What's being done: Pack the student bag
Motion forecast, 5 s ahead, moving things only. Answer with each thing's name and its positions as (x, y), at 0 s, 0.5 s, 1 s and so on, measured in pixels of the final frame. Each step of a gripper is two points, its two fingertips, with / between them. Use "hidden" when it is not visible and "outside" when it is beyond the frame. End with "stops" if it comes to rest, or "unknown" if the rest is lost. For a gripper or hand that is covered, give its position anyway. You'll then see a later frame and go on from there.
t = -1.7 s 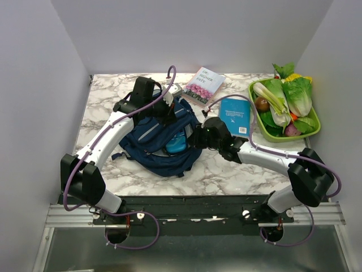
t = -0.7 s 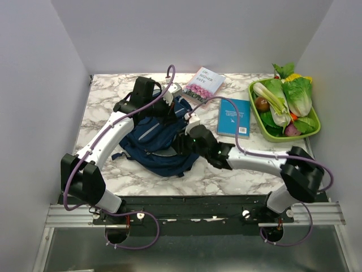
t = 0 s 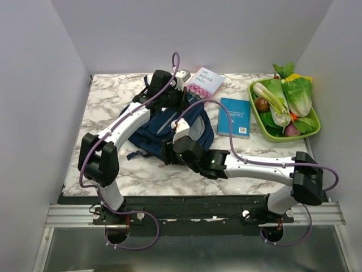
navy blue backpack: (167, 126) (167, 125) (167, 125) (166, 124) (167, 122) (168, 122) (169, 122) (169, 122) (171, 122) stops
left gripper: (186, 110)/(188, 108) (185, 110)/(188, 107) (185, 110)/(188, 107) (185, 109)/(188, 107) (159, 119)/(167, 111) (155, 148)/(162, 141) (155, 150)/(161, 143) (159, 142)/(162, 138) (163, 133)/(165, 131) (168, 124)/(170, 122) (172, 123)/(174, 121)
right gripper: (162, 161)/(162, 148) (161, 158)/(161, 148) (160, 154)/(160, 147) (158, 151)/(158, 147) (165, 153)/(166, 149) (167, 153)/(168, 149) (170, 153)/(171, 149) (172, 152)/(172, 148) (172, 151)/(173, 145) (176, 150)/(177, 142) (179, 149)/(180, 143)

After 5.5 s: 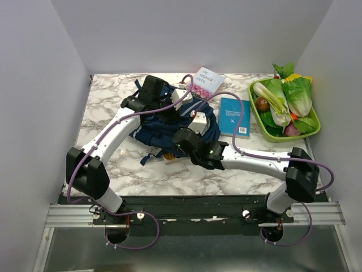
left gripper: (172, 123)/(174, 121) (172, 123)/(174, 121) (171, 124)/(173, 122) (171, 129)/(173, 127) (171, 135)/(174, 133) (171, 139)/(173, 137) (170, 140)/(172, 137) stops
right gripper: (175, 148)/(176, 142) (171, 144)/(172, 139) (170, 142)/(171, 138) (183, 151)/(184, 146) (195, 158)/(196, 154) (198, 159)/(199, 155) (205, 153)/(206, 145) (201, 156)/(200, 144) (200, 158)/(194, 145) (198, 157)/(192, 149) (196, 157)/(190, 151)

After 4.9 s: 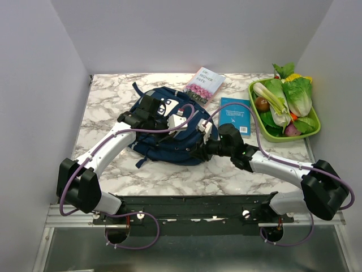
left gripper: (169, 141)/(171, 138) (169, 143)/(173, 140) (171, 150)/(177, 144) (180, 156)/(186, 148) (187, 156)/(191, 149) (190, 151)/(192, 147) (191, 146)/(193, 144) (191, 142)/(193, 140) (188, 141)/(189, 139) (184, 140)/(186, 137) (183, 140)/(185, 138)
right gripper: (196, 157)/(190, 151) (196, 156)/(191, 151) (195, 155)/(193, 151) (197, 155)/(195, 152) (200, 156)/(198, 152) (204, 159)/(200, 153) (206, 161)/(200, 153) (208, 163)/(200, 153) (208, 159)/(202, 149) (209, 155)/(203, 145) (205, 157)/(199, 146)

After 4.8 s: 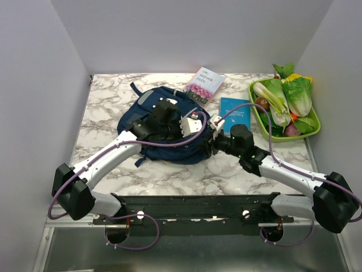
right gripper: (206, 157)/(201, 145) (202, 158)/(197, 147) (198, 157)/(192, 148) (193, 154)/(188, 149) (192, 154)/(189, 149) (198, 155)/(192, 147) (203, 156)/(196, 145) (203, 159)/(197, 146) (202, 162)/(197, 147) (204, 163)/(199, 148) (206, 163)/(200, 148)

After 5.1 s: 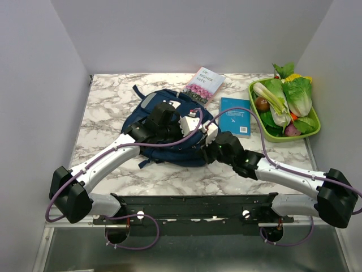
right gripper: (206, 163)/(200, 148) (208, 162)/(202, 147) (203, 161)/(197, 151) (202, 157)/(197, 150) (203, 150)/(199, 146) (207, 146)/(204, 142) (210, 141)/(209, 138) (211, 141)/(209, 137) (211, 141)/(209, 137) (212, 142)/(210, 138) (213, 143)/(212, 138)

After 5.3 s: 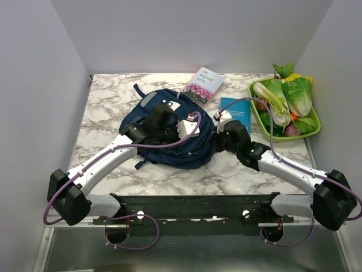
left gripper: (179, 141)/(180, 139) (174, 144)/(179, 138) (169, 147)/(177, 137) (173, 148)/(180, 139) (176, 150)/(184, 141) (180, 152)/(187, 143) (183, 147)/(187, 142) (185, 144)/(187, 141) (182, 142)/(184, 140) (180, 140)/(181, 138) (178, 139)/(180, 137)
right gripper: (214, 144)/(213, 139) (214, 146)/(210, 139) (214, 149)/(208, 140) (213, 154)/(206, 144) (212, 158)/(204, 148) (212, 163)/(203, 152) (209, 160)/(201, 149) (207, 158)/(200, 147) stops

